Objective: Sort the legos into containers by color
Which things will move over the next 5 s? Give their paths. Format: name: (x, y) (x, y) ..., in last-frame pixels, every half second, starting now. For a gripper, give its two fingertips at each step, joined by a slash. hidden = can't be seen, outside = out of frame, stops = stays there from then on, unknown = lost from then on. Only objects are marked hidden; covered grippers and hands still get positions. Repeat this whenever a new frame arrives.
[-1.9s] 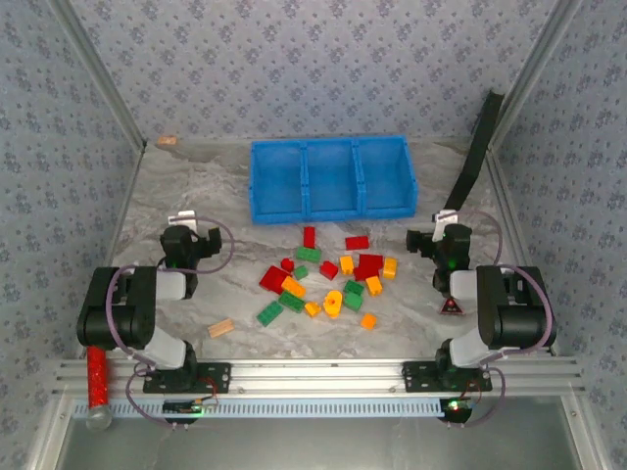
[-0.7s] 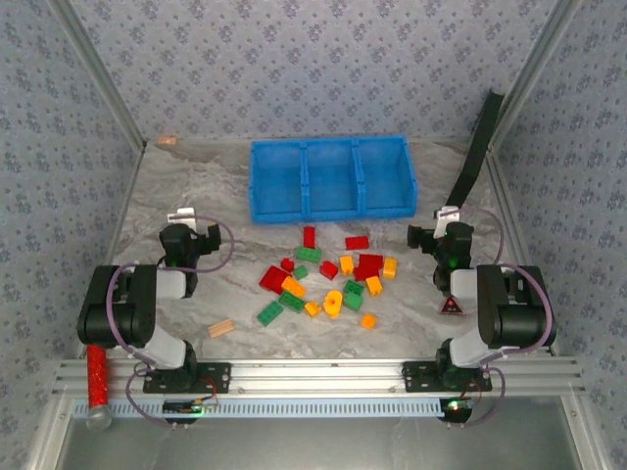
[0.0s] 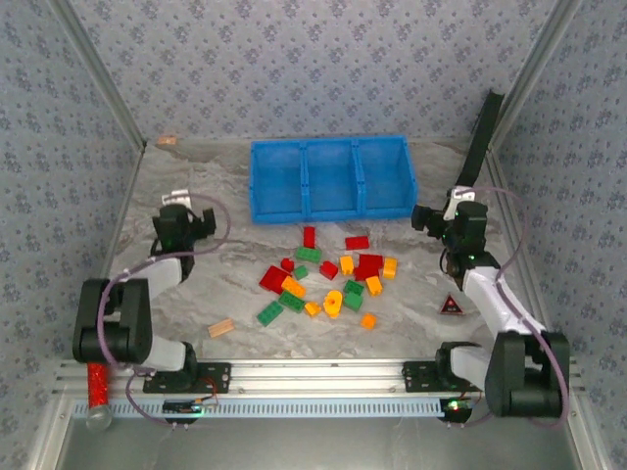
small orange square brick: (368, 321) (368, 321) (368, 321) (368, 321) hidden hidden hidden hidden (376, 195) hidden hidden
robot's left gripper: (170, 217)/(204, 211) (172, 176)/(210, 172) (193, 189)/(229, 188) (195, 189)/(231, 190) (208, 225)/(242, 227) (242, 293)/(273, 300) (256, 311)/(284, 322) (261, 313)/(283, 321) (266, 315)/(276, 318) (268, 245)/(278, 247) (271, 196)/(280, 197)
robot's right gripper: (420, 208)/(455, 213) (384, 270)/(410, 283) (364, 313)/(389, 324) (361, 317)/(381, 325) (366, 319)/(376, 324) (385, 300)/(395, 303) (375, 209)/(385, 211) (382, 182)/(391, 183) (376, 186)/(387, 188) (373, 195)/(390, 197) (364, 210)/(385, 210)

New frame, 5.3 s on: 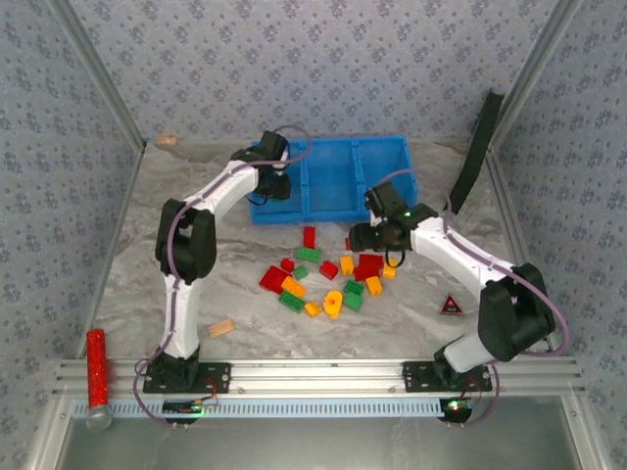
long red brick: (357, 243) hidden hidden hidden hidden hidden hidden hidden hidden hidden (332, 199)
robot's left gripper: (274, 193)/(283, 194) (275, 194)/(290, 195) (271, 179)/(291, 180) (254, 211)/(276, 214) (261, 277)/(285, 275) (272, 302)/(293, 289) (280, 307)/(300, 292) (281, 312)/(300, 296) (282, 315)/(301, 299) (282, 316)/(300, 301) (282, 316)/(293, 307)
robot's right gripper: (356, 242)/(380, 242) (346, 248)/(373, 247) (343, 249)/(370, 246) (345, 247)/(368, 244) (348, 246)/(366, 244) (349, 232)/(368, 229) (335, 187)/(354, 182) (326, 183)/(343, 178) (325, 195)/(342, 188) (321, 195)/(341, 186) (319, 191)/(341, 182)

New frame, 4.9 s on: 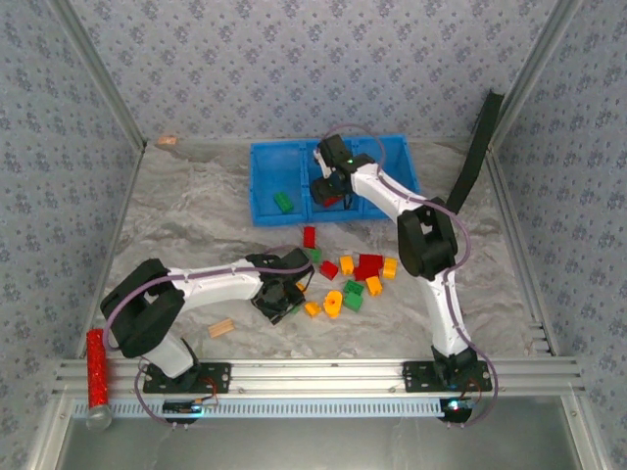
long green brick: (288, 305) (284, 307) hidden hidden hidden hidden (285, 189) stops
yellow rectangular brick: (390, 267) (390, 267) (390, 267) (390, 268) (389, 268) (389, 268) (390, 267) (395, 264) hidden hidden (385, 188)
robot's left gripper: (282, 316)/(295, 306) (283, 316)/(290, 312) (269, 251)/(276, 247) (270, 185)/(277, 181) (276, 182)/(282, 179) (280, 188)/(286, 185) (278, 195)/(289, 189) (273, 183)/(288, 176) (271, 211)/(291, 208) (269, 282)/(290, 281) (278, 302)/(297, 295)
robot's right gripper: (319, 194)/(341, 186) (331, 183)/(358, 174) (391, 239)/(420, 242) (385, 259)/(410, 264) (380, 271)/(403, 273) (382, 273)/(403, 274) (385, 271)/(399, 271) (393, 262)/(403, 263) (395, 203)/(404, 204) (381, 181)/(390, 181) (379, 185)/(389, 185)

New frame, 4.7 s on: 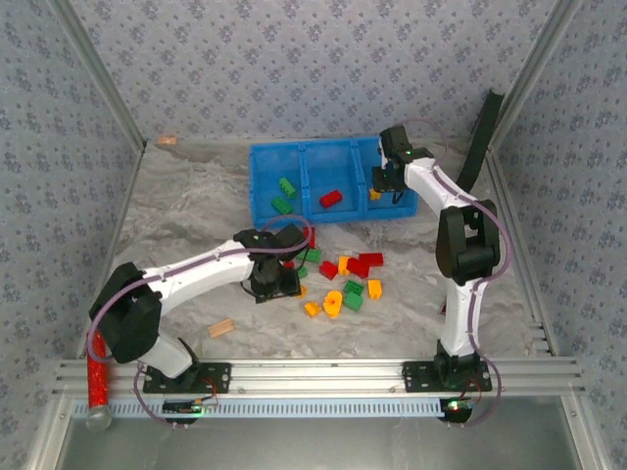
long red brick: hidden hidden hidden hidden (268, 277) hidden (268, 281) (277, 249) hidden hidden (344, 201)
long red brick: hidden hidden hidden hidden (279, 282) (282, 281) (282, 273) (281, 267) stops
robot's left gripper: (272, 298)/(292, 294) (282, 304)/(301, 296) (259, 283)/(280, 279) (257, 277)/(277, 280) (248, 284)/(267, 286) (250, 289)/(269, 291) (266, 282)/(273, 283) (265, 266)/(272, 267) (320, 187)/(327, 188) (342, 196)/(348, 196) (339, 202)/(346, 202)
robot's right gripper: (381, 185)/(390, 184) (375, 186)/(389, 185) (372, 185)/(390, 184) (374, 199)/(396, 198) (376, 244)/(398, 244) (374, 248)/(396, 247) (377, 251)/(399, 251) (371, 278)/(395, 279) (366, 285)/(390, 286) (365, 284)/(390, 286) (365, 285)/(383, 285)

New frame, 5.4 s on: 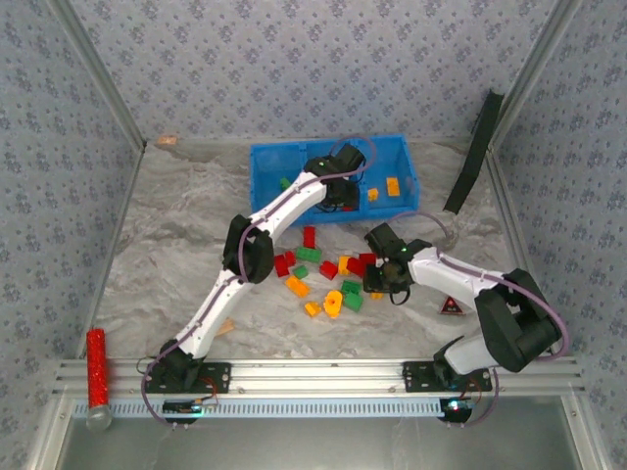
yellow rectangular brick: (376, 289) hidden hidden (385, 194) (385, 201) stops
robot's left gripper: (336, 203)/(349, 202) (337, 183)/(353, 182) (297, 223)/(314, 223) (262, 268)/(279, 265) (266, 269)/(283, 266) (273, 270)/(288, 267) (275, 271)/(283, 269) (274, 261)/(282, 259) (311, 199)/(319, 198) (337, 188)/(345, 188) (334, 202)/(344, 201)
robot's right gripper: (370, 286)/(380, 287) (385, 255)/(395, 256) (387, 190)/(397, 190) (381, 188)/(392, 188) (378, 189)/(394, 190) (384, 189)/(402, 189) (384, 209)/(404, 208) (366, 254)/(387, 250) (352, 280)/(374, 288) (335, 293)/(361, 305) (327, 298)/(353, 309)

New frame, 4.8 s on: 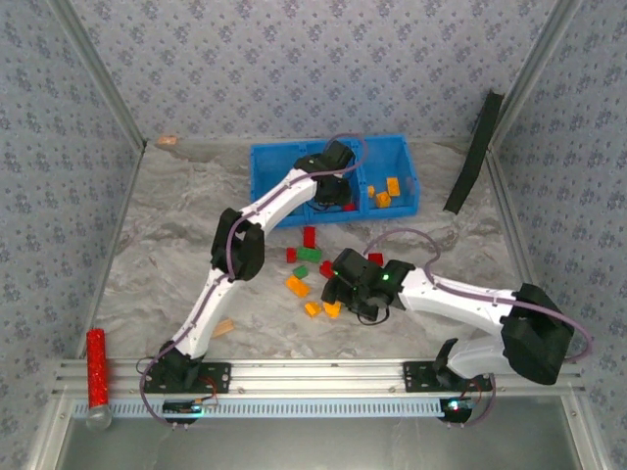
yellow rounded lego piece: (333, 304) (332, 303) (331, 303) (331, 303) hidden hidden hidden hidden (396, 197) stops
robot's left gripper: (335, 201)/(343, 201) (331, 205)/(345, 204) (333, 184)/(348, 182) (300, 183)/(317, 181) (276, 230)/(293, 229) (283, 250)/(300, 247) (287, 267)/(306, 266) (292, 270)/(311, 269) (290, 273)/(309, 272) (290, 281)/(303, 281) (286, 258)/(296, 257)
robot's right gripper: (330, 298)/(356, 310) (323, 299)/(348, 309) (320, 304)/(340, 310) (327, 305)/(341, 308) (363, 270)/(377, 272) (390, 203)/(404, 205) (390, 187)/(403, 188) (385, 192)/(401, 194) (382, 186)/(402, 188) (384, 183)/(410, 185) (376, 233)/(402, 234)

